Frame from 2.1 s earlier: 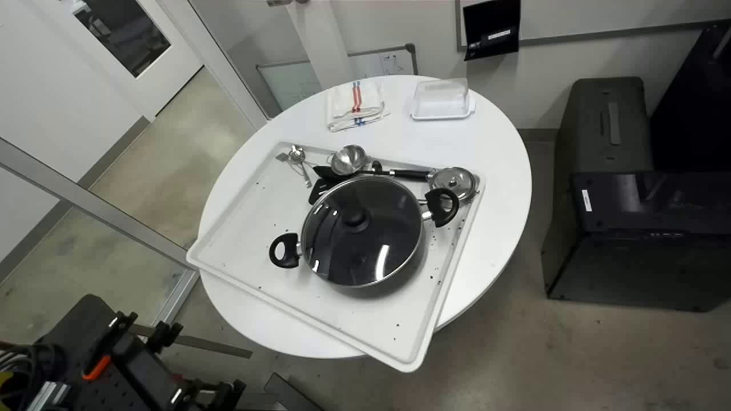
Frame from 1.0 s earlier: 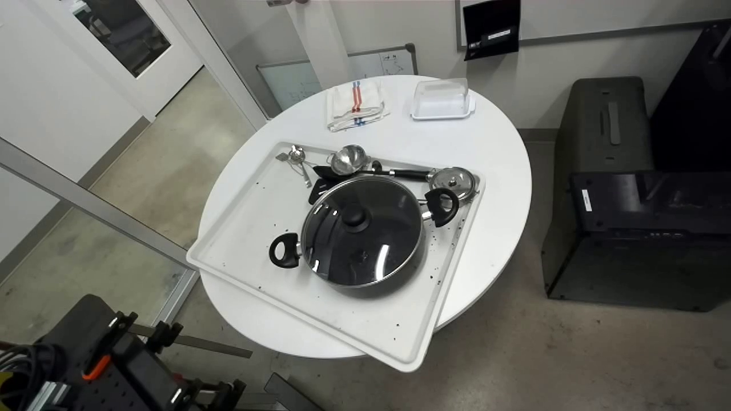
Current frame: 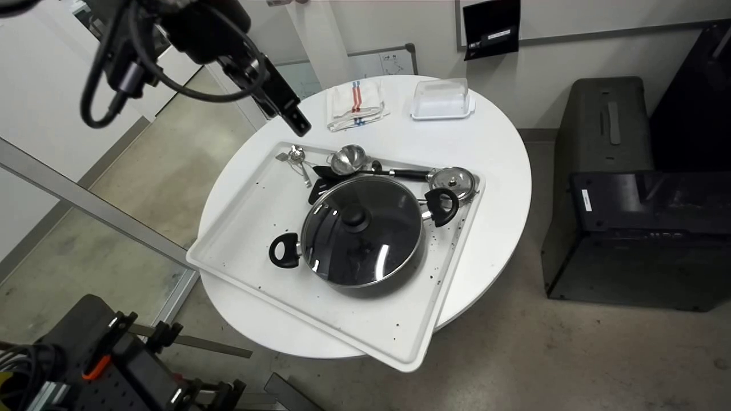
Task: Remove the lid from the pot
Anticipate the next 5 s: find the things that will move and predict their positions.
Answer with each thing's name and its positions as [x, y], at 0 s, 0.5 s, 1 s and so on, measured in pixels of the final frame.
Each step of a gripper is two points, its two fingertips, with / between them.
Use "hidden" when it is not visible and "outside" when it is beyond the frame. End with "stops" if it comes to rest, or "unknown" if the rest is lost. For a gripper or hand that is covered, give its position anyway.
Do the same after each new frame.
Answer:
glass lid with black knob: [362, 231] [362, 231] [362, 231] [362, 231] [362, 231] [361, 230] [359, 229] [354, 228] [339, 226] [322, 223] [283, 215]
gripper: [307, 131]/[279, 113] [347, 178]/[322, 156] [361, 208]/[337, 186] [363, 221]/[338, 200] [365, 225]/[341, 204] [366, 225]/[347, 209] [365, 223]/[352, 212] [362, 219]/[349, 207] [353, 207]/[339, 196] [326, 211]/[311, 205] [284, 197]/[269, 198]

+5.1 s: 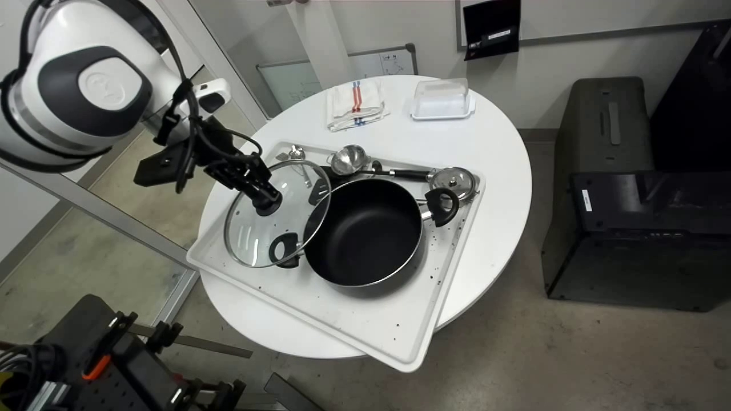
glass lid with black knob: [278, 213] [251, 227] [230, 239] [220, 244] [218, 246] [221, 249] [232, 251] [243, 254] [251, 248] [259, 238] [267, 232]
gripper: [278, 197]/[263, 198] [248, 209]/[234, 214] [224, 222]/[210, 228] [214, 227]/[200, 233] [212, 230]/[197, 237] [213, 232]/[199, 238] [214, 235]/[200, 241] [235, 242]/[220, 246] [251, 235]/[236, 239] [258, 222]/[244, 226] [266, 218]/[253, 222]

